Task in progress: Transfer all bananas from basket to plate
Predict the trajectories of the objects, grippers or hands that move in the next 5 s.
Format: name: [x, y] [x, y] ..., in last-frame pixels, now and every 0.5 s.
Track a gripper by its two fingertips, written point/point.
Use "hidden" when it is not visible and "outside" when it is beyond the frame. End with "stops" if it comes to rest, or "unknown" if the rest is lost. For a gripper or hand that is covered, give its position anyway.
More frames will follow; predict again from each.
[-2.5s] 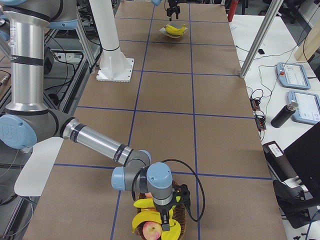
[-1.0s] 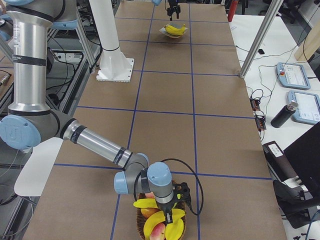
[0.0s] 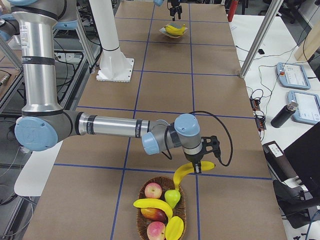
yellow banana: [190, 170] [205, 135] [205, 88] [198, 66] [190, 51] [184, 40] [183, 36] hidden hidden hidden [173, 30]
robot's left gripper: [179, 21]/[173, 22] [183, 22]/[178, 23] [184, 28]/[181, 28] [186, 34]/[183, 32] [186, 33]/[183, 30] [183, 34]/[180, 30] [179, 35]/[176, 32] [177, 35]/[176, 33] [176, 35]/[175, 33] [174, 34]/[173, 33] [172, 33]/[171, 33]
robot's right gripper: [196, 168]/[197, 175] [212, 124]/[213, 131] [212, 83]/[211, 88] [205, 58]/[203, 64] [196, 43]/[194, 48] [189, 34]/[186, 39] [188, 31]/[185, 36] [188, 30]/[186, 36] [193, 25]/[190, 38] [200, 41]/[197, 55] [205, 62]/[203, 76]

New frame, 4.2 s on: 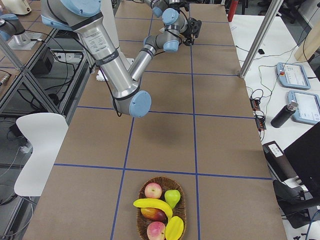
robot's left gripper: [176, 35]/[174, 34] [173, 34]/[172, 33] [171, 30]/[170, 31] [170, 28]/[168, 29] [171, 28]/[169, 30] [173, 27]/[169, 29] [175, 24]/[171, 26] [177, 22]/[173, 24] stops
robot's right gripper: [197, 29]/[193, 43] [202, 53]/[200, 66] [207, 70]/[206, 84] [211, 81]/[211, 95] [211, 82]/[212, 96] [212, 83]/[212, 96] [211, 84]/[211, 97] [205, 105]/[207, 120] [189, 150]/[193, 167] [161, 183]/[165, 202] [140, 189]/[143, 208]

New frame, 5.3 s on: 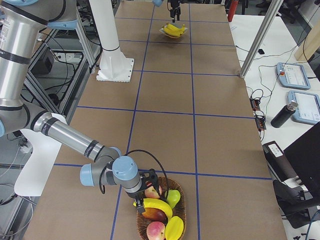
yellow banana: [154, 205] [154, 205] [154, 205] [155, 205] [158, 203] [172, 197] [192, 187] [213, 164] [233, 124] [225, 97] [216, 69]
robot's left gripper: [178, 22]/[174, 24] [178, 22]/[174, 24] [178, 22]/[174, 24] [178, 22]/[174, 24] [178, 22]/[174, 24] [178, 22]/[174, 24] [178, 22]/[174, 24] [179, 23]/[175, 25] [183, 24]/[179, 25] [187, 24]/[184, 24] [188, 24]/[187, 23]
robot's right gripper: [139, 190]/[143, 208] [139, 193]/[144, 211] [137, 196]/[143, 213] [138, 202]/[141, 210] [141, 202]/[144, 209] [148, 200]/[151, 207] [168, 192]/[172, 199] [202, 164]/[207, 169] [215, 122]/[220, 126] [210, 86]/[215, 89] [200, 65]/[205, 67]

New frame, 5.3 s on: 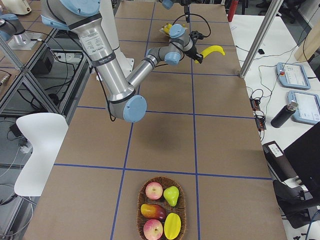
yellow banana: [210, 51] [205, 48] [200, 46] [195, 42] [192, 38] [190, 35] [189, 34] [189, 34] [189, 34] [189, 34] hidden
robot's left gripper: [188, 24]/[187, 22] [188, 24]/[188, 22] [189, 23]/[192, 20] [192, 25]/[196, 22] [191, 30]/[197, 26] [190, 32]/[195, 28] [189, 35]/[194, 31] [190, 35]/[192, 33] [190, 35]/[192, 33] [190, 35]/[192, 34] [186, 32]/[187, 32]
robot's right gripper: [197, 61]/[201, 63] [195, 62]/[199, 63] [192, 60]/[196, 61] [184, 55]/[188, 54] [181, 50]/[185, 49] [180, 48]/[184, 47] [180, 47]/[184, 46] [180, 46]/[184, 46] [178, 43]/[185, 43] [179, 40]/[190, 39] [194, 50]/[205, 53]

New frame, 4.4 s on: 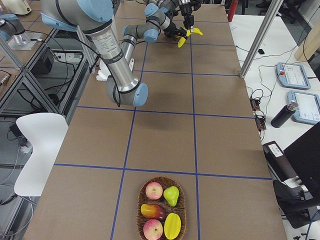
yellow banana: [189, 34] hidden hidden [174, 22] [176, 24] [176, 25] stops
robot's left gripper: [190, 35]/[192, 34] [187, 34]/[189, 33] [182, 26]/[182, 26] [176, 22]/[177, 22] [177, 24]/[179, 23] [177, 25]/[180, 25] [177, 26]/[180, 25] [177, 22]/[182, 20] [182, 12]/[184, 12] [186, 0]/[184, 3] outside
robot's right gripper: [178, 40]/[188, 39] [190, 46]/[201, 48] [203, 62]/[214, 67] [210, 72]/[220, 81] [218, 83]/[227, 94] [221, 90]/[231, 102] [221, 90]/[231, 102] [221, 92]/[231, 104] [211, 116]/[220, 129] [201, 134]/[208, 150] [200, 136]/[207, 151]

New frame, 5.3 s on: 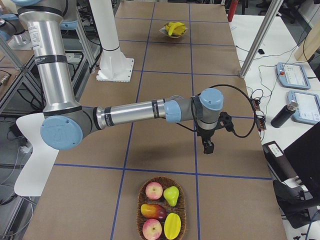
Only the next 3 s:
robot's right gripper: [199, 136]/[206, 152] [197, 139]/[203, 155] [191, 145]/[196, 162] [179, 157]/[182, 175] [177, 158]/[180, 176] stops

